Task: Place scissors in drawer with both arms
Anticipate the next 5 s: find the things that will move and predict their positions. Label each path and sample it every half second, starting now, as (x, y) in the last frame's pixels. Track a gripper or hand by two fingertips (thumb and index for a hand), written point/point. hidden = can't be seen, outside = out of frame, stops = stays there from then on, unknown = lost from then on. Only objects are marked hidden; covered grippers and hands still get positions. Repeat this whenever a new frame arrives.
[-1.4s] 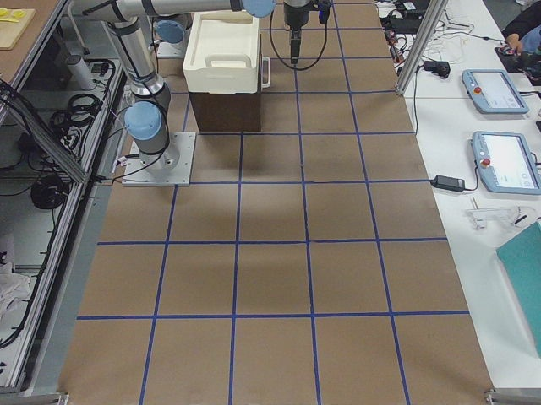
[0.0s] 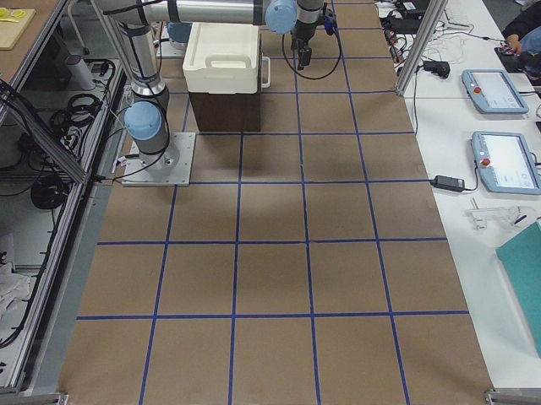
wooden drawer with white handle: (239, 75) (239, 75) (239, 75) (239, 75) (239, 75) (239, 75) (239, 75) (240, 75) (243, 75) (247, 76) (251, 76)
robot's left gripper: outside outside (305, 7)/(289, 7) (303, 13)/(288, 12) (300, 18)/(286, 17) (298, 20)/(284, 19) (296, 21)/(283, 20) (295, 21)/(286, 20) (294, 21)/(288, 20) (295, 19)/(290, 18) (299, 15)/(293, 14)
robot's right gripper: (292, 53)/(301, 71) (278, 55)/(296, 69) (270, 64)/(289, 73) (272, 70)/(291, 77) (273, 72)/(291, 80) (271, 72)/(288, 81) (268, 74)/(284, 83) (267, 75)/(283, 83) (268, 77)/(281, 83) (272, 78)/(284, 83) (278, 77)/(290, 80)

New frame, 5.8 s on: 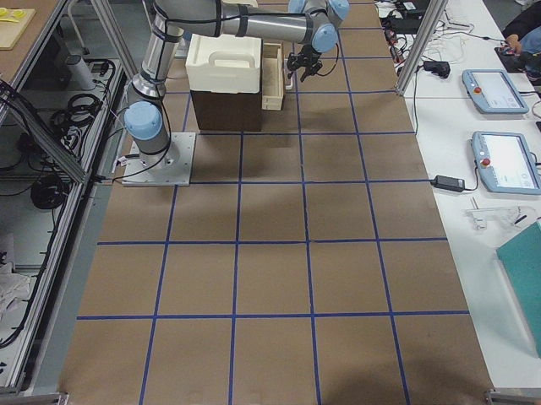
wooden drawer with white handle: (261, 76) (268, 76) (274, 77) (278, 78) (281, 78) stops
robot's left gripper: (304, 8)/(298, 8) (306, 5)/(300, 5) (307, 1)/(301, 2) outside outside outside outside outside (308, 6)/(301, 7) (300, 26)/(293, 27) (293, 43)/(286, 44)
robot's right gripper: (288, 78)/(300, 81) (294, 79)/(305, 82) (301, 80)/(311, 82) (305, 82)/(315, 83) (308, 83)/(318, 85) (311, 83)/(322, 84) (311, 81)/(325, 83) (315, 76)/(335, 76) (325, 64)/(348, 62) (315, 66)/(340, 67) (289, 57)/(310, 67)

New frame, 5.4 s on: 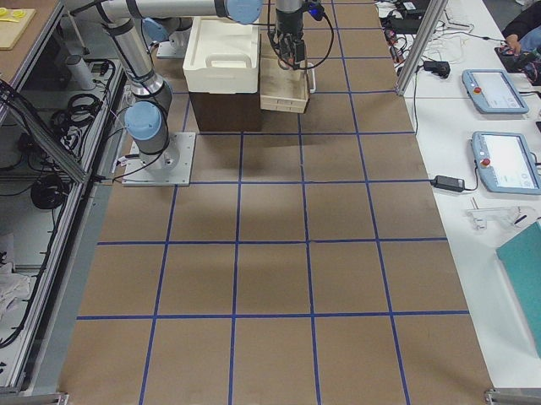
orange-handled scissors: (287, 58) (283, 69) (281, 76) (279, 80) stops
human hand: (520, 47)/(516, 53) (520, 47)/(516, 53) (520, 47)/(516, 53) (520, 47)/(516, 53) (520, 47)/(516, 53) (520, 47)/(516, 53) (520, 47)/(516, 53) (520, 47)/(517, 53) (521, 47)/(518, 53) (523, 47)/(520, 53) (533, 44)/(529, 50)
robot's left gripper: (289, 55)/(282, 56) (286, 68)/(279, 69) (282, 77)/(275, 77) (282, 78)/(275, 79) (283, 79)/(273, 79) (293, 68)/(272, 70) (302, 53)/(281, 56) (308, 23)/(290, 30) outside/(295, 10) outside outside

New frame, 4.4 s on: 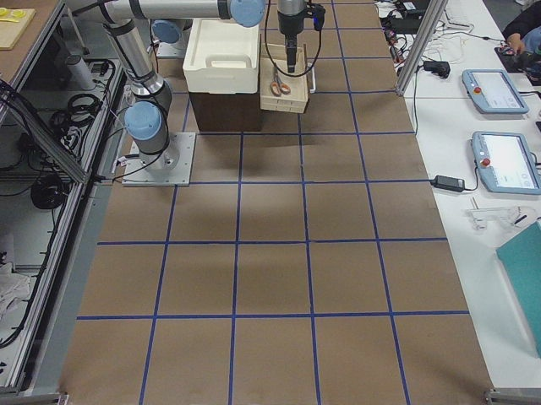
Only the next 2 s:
human hand: (522, 47)/(518, 53) (532, 44)/(528, 50) (538, 42)/(534, 48) stops

